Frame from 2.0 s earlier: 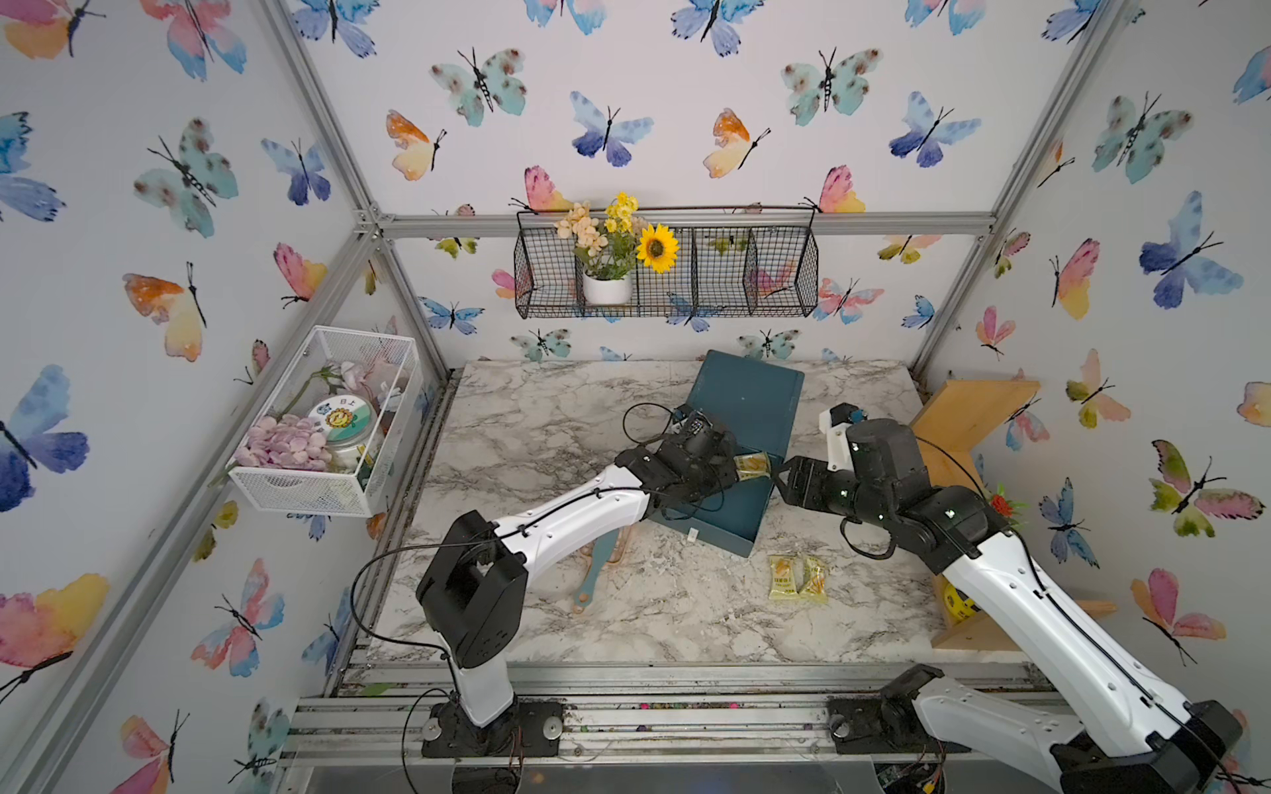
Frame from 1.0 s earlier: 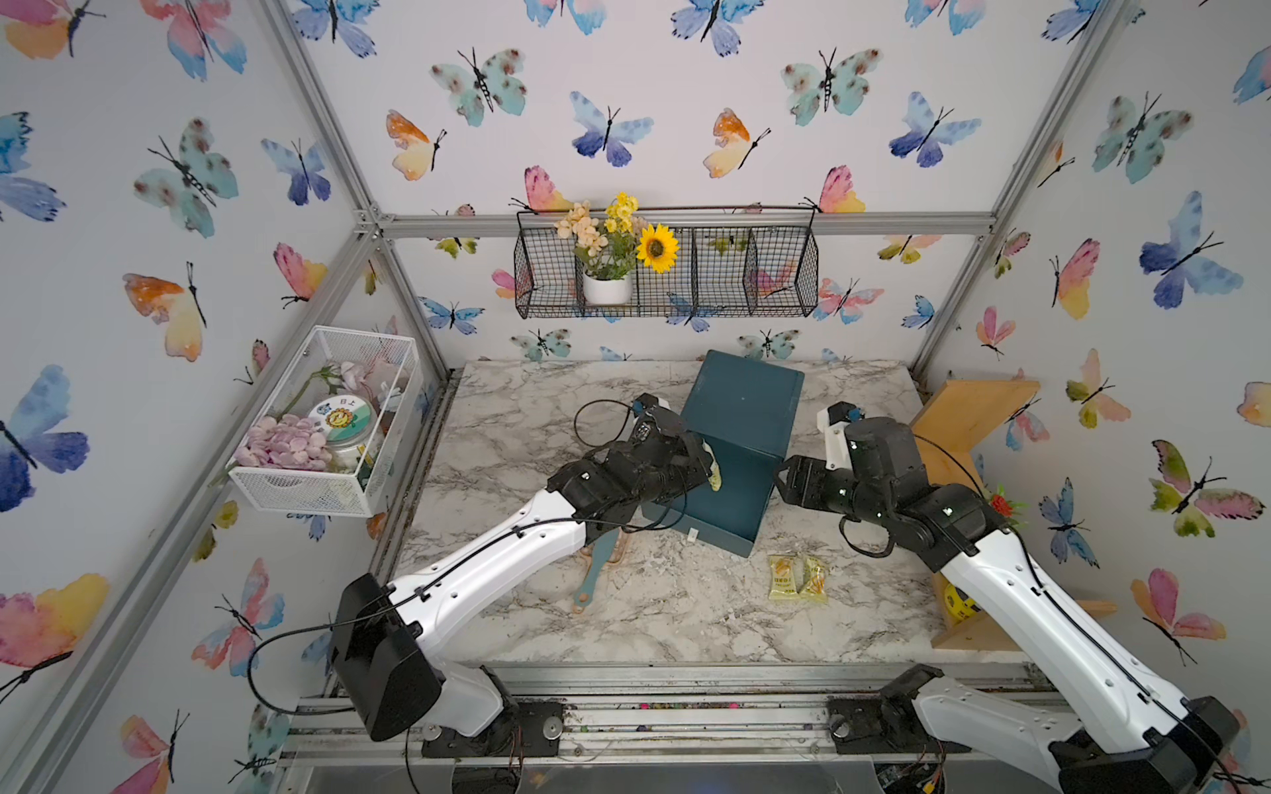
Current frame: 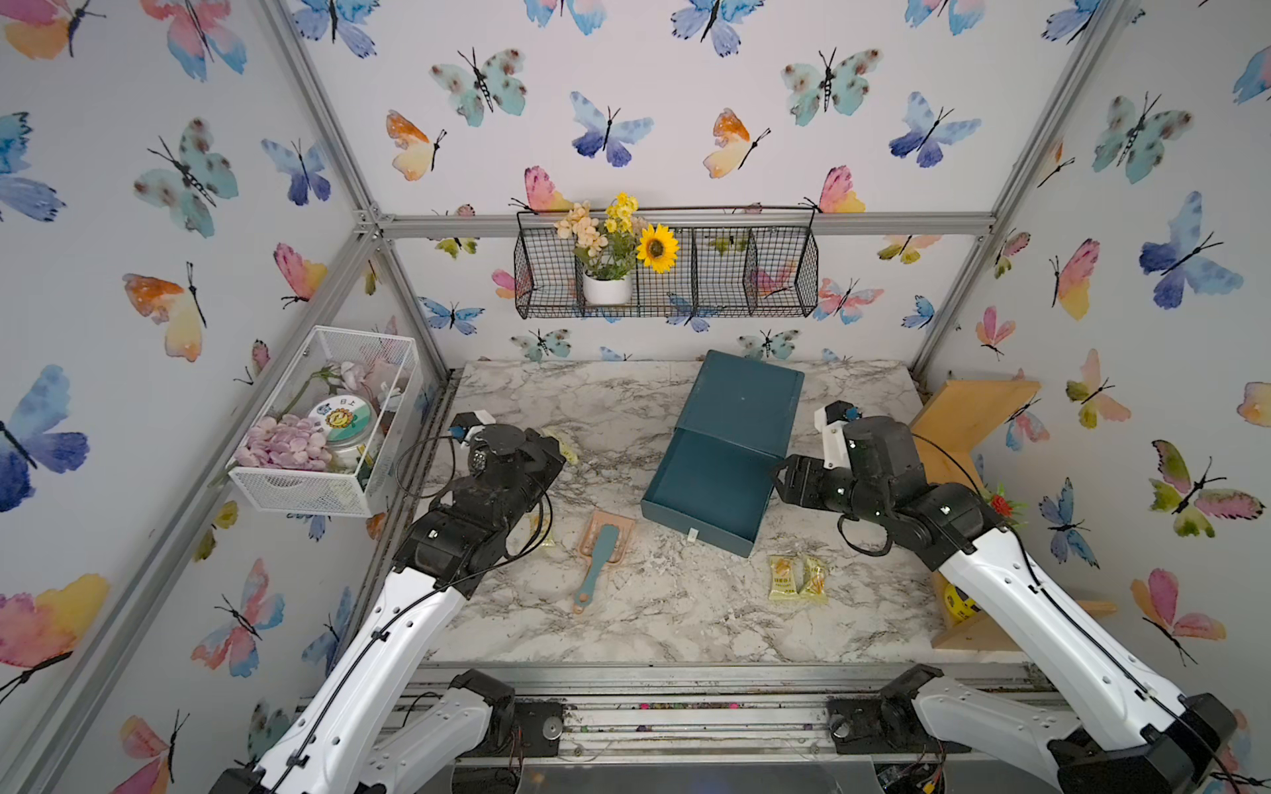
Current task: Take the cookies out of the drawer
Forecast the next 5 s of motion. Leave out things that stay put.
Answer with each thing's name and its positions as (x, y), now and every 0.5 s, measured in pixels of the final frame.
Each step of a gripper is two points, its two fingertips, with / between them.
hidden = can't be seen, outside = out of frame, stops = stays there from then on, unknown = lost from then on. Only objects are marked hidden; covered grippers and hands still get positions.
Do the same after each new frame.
yellow cookie packet: (562, 449) (569, 474) (568, 488) hidden (572, 530) stops
teal drawer with white pull tab: (709, 494) (709, 494) (709, 494) (709, 494) (709, 494) (709, 494) (709, 494) (711, 489) (714, 483) (719, 472) (723, 456)
robot's left gripper: (558, 442)/(559, 441) (563, 474)/(564, 473) (565, 478)/(566, 477) (564, 502)/(564, 501) (561, 540)/(564, 533) (550, 520)/(558, 504) (627, 530)/(627, 529) (660, 526)/(660, 525) (675, 511)/(676, 510) (696, 488)/(697, 487) (720, 467)/(720, 466)
robot's right gripper: (769, 471)/(799, 477) (769, 470)/(799, 476) (769, 468)/(799, 473) (769, 468)/(799, 473) (768, 467)/(798, 472) (767, 463)/(797, 468) (755, 425)/(786, 426) (745, 416)/(774, 417) (742, 419)/(769, 419) (743, 429)/(770, 429) (747, 430)/(774, 430)

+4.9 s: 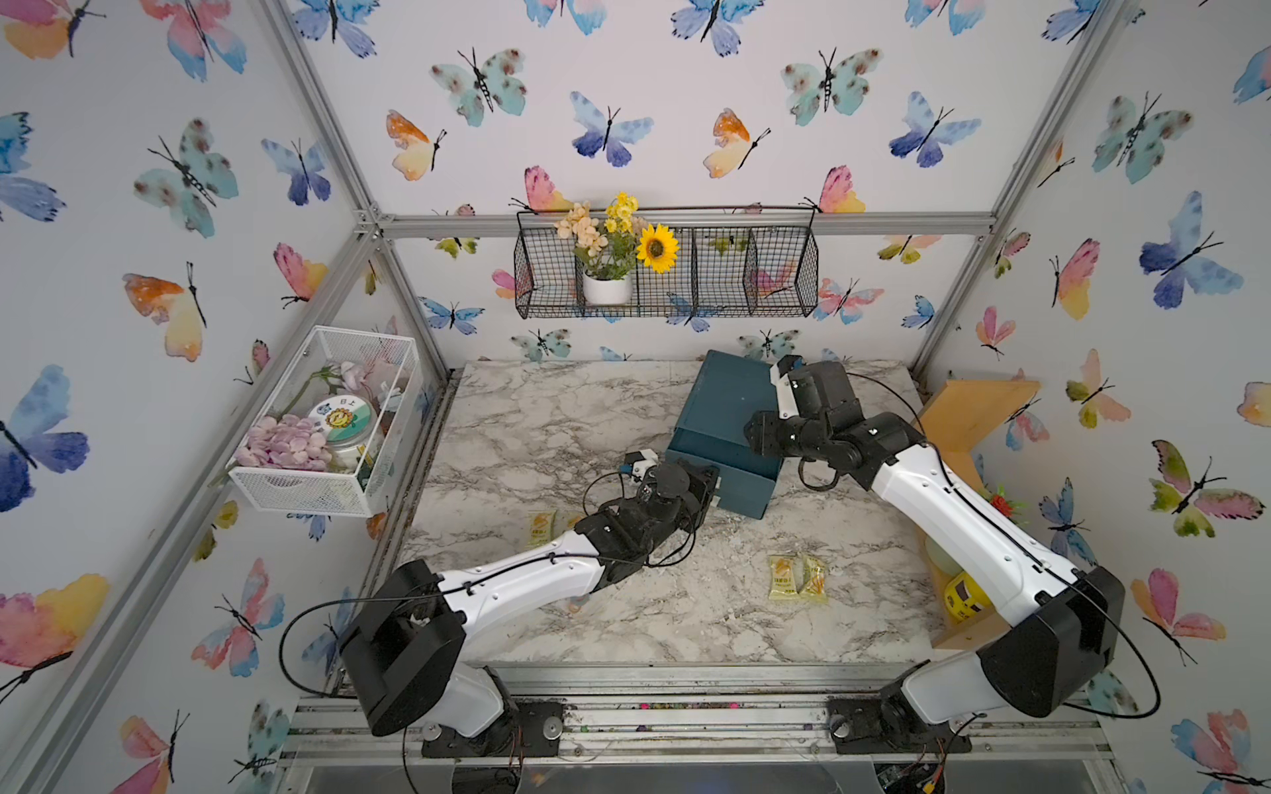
robot's left gripper: (715, 471)/(715, 470) (725, 459)/(725, 458) (726, 457)/(727, 456) (727, 455)/(729, 451) (701, 487)/(706, 477) (662, 507)/(675, 492) (688, 504)/(698, 496) (704, 501)/(712, 491) (710, 492)/(717, 482) (718, 489)/(724, 479) (723, 487)/(727, 480)
robot's right gripper: (746, 430)/(773, 430) (747, 430)/(775, 430) (747, 430)/(775, 430) (748, 429)/(775, 429) (751, 424)/(781, 423) (754, 433)/(780, 433) (758, 458)/(783, 459) stops

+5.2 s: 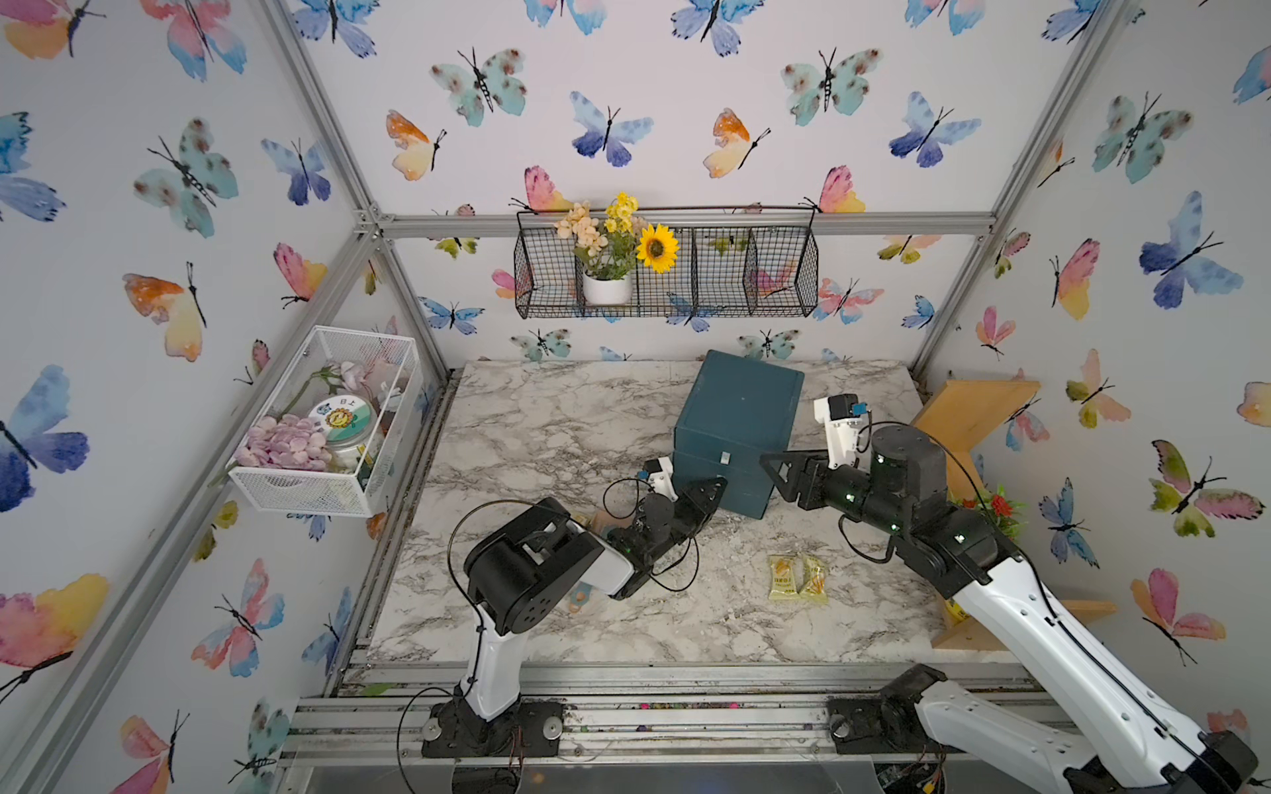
teal drawer with white pull tab: (721, 476) (721, 476) (721, 477) (718, 484) (713, 496) (711, 506) stops
green cookie packet: hidden hidden hidden hidden (698, 471) (693, 482) (691, 489) (691, 492) (691, 499) stops
robot's left gripper: (722, 487)/(726, 481) (722, 484)/(724, 480) (723, 485)/(723, 484) (718, 510)/(719, 509) (711, 533)/(712, 533) (706, 552)/(707, 551) (701, 559)/(702, 559) stops
robot's right gripper: (761, 458)/(782, 456) (761, 458)/(782, 456) (761, 460)/(780, 457) (738, 484)/(756, 479) (720, 495)/(742, 488) (711, 501)/(736, 489) (698, 500)/(722, 479) (696, 515)/(712, 485) (688, 516)/(699, 485) (683, 515)/(693, 488) (683, 523)/(692, 496)

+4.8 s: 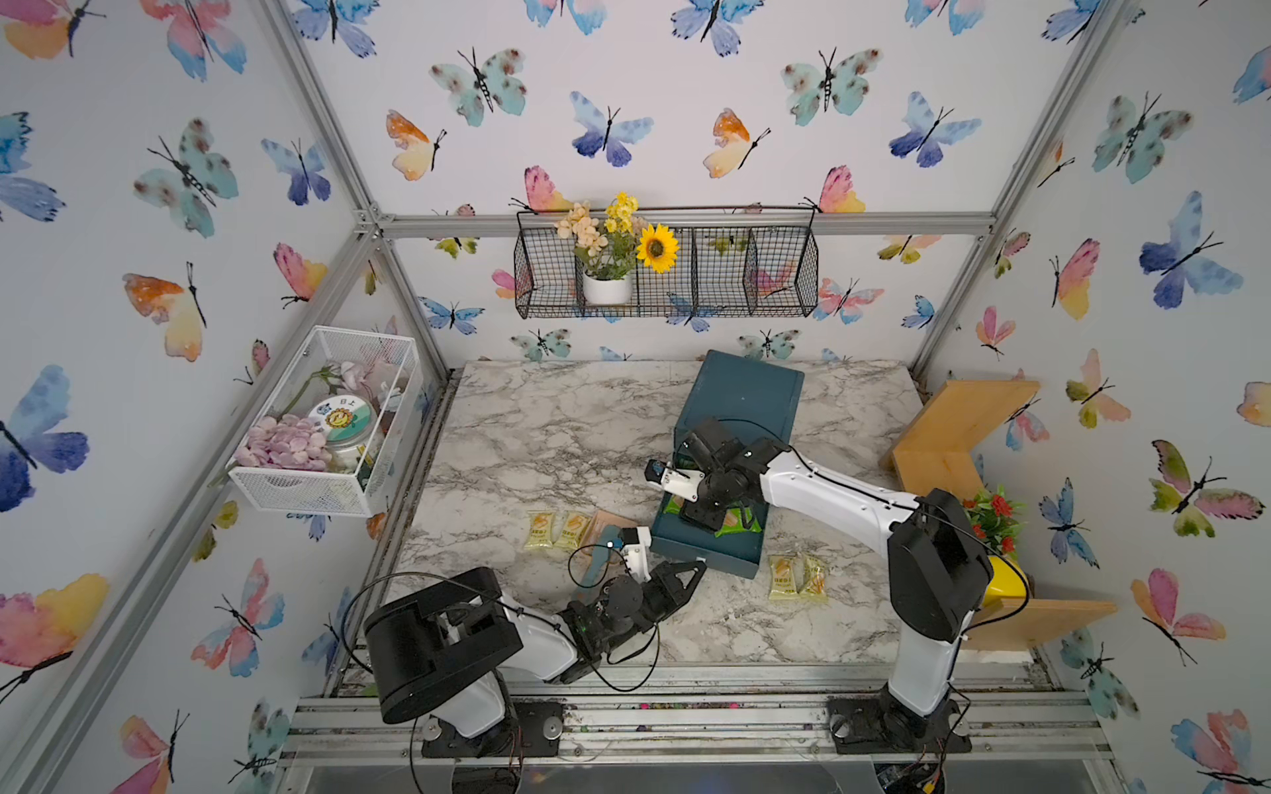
green cookie packet: (689, 502) (689, 502) (689, 500) (694, 490) (736, 487) (788, 496) (816, 502) (823, 513) (817, 524) stops
robot's right gripper: (683, 524)/(691, 497) (683, 519)/(695, 493) (683, 511)/(691, 494) (688, 504)/(697, 487) (725, 505)/(740, 491) (784, 510)/(804, 505) (818, 512)/(838, 513) (809, 514)/(827, 516) (804, 523)/(823, 525) (808, 493)/(837, 496) (743, 443)/(770, 429)

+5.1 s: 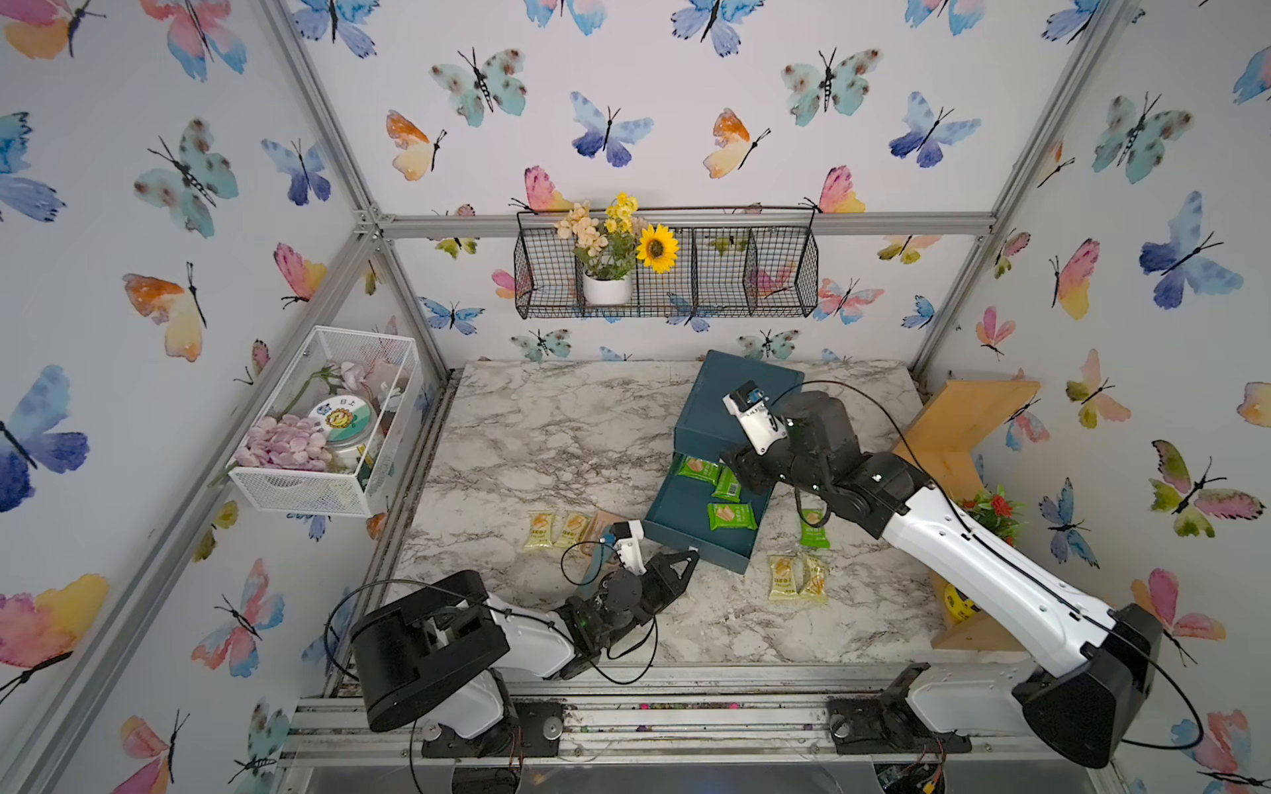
robot's right gripper: (721, 452)/(745, 434) (684, 493)/(700, 471) (689, 489)/(705, 470) (691, 491)/(706, 473) (682, 504)/(695, 486) (679, 497)/(698, 473) (676, 505)/(692, 483) (674, 503)/(693, 474) (680, 510)/(698, 478) (681, 509)/(695, 484) (684, 506)/(693, 490)

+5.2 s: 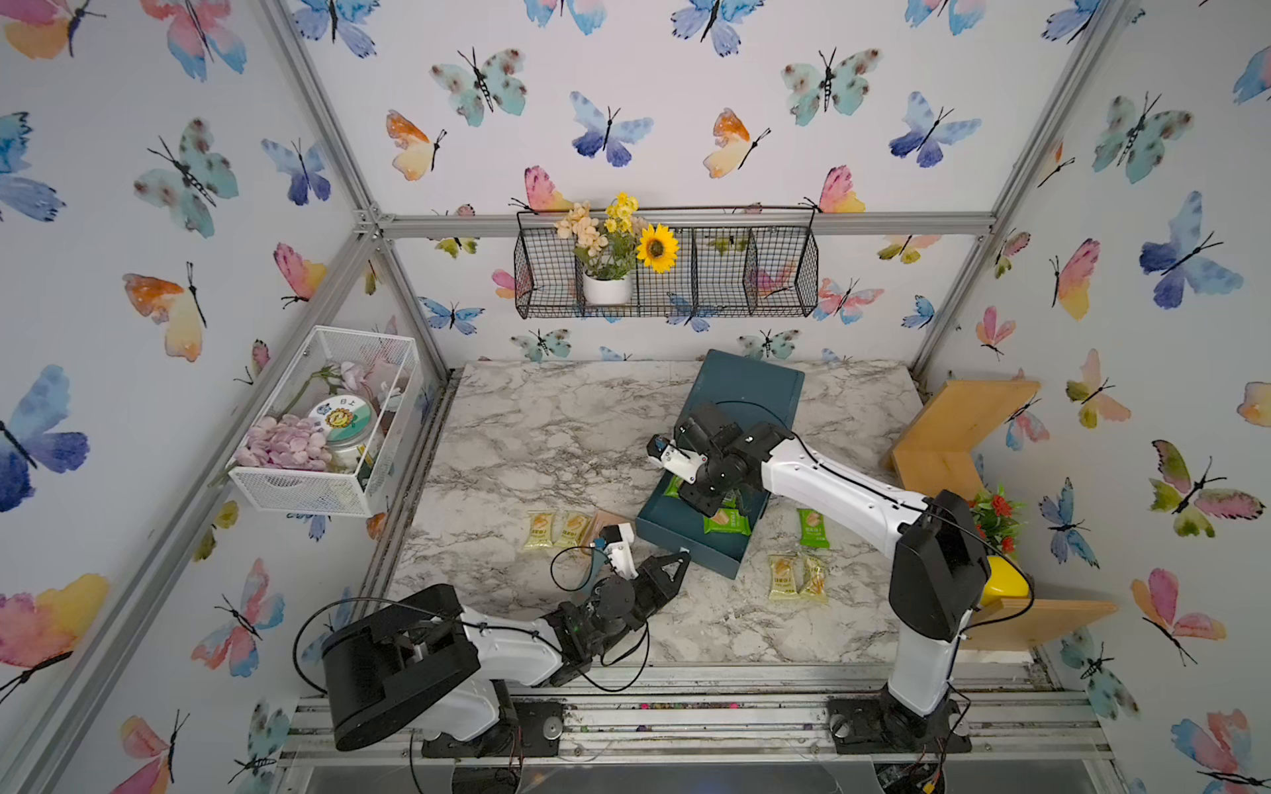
green cookie packet: (685, 488) (713, 476) (777, 488) (799, 507) (788, 516) (784, 525) stops
robot's right gripper: (686, 501)/(694, 486) (716, 490)/(728, 477) (800, 497)/(818, 494) (785, 521)/(800, 524) (777, 519)/(792, 524) (776, 525)/(797, 531) (800, 469)/(826, 474) (728, 485)/(754, 472) (702, 520)/(729, 501) (713, 534)/(730, 499) (711, 523)/(719, 486)

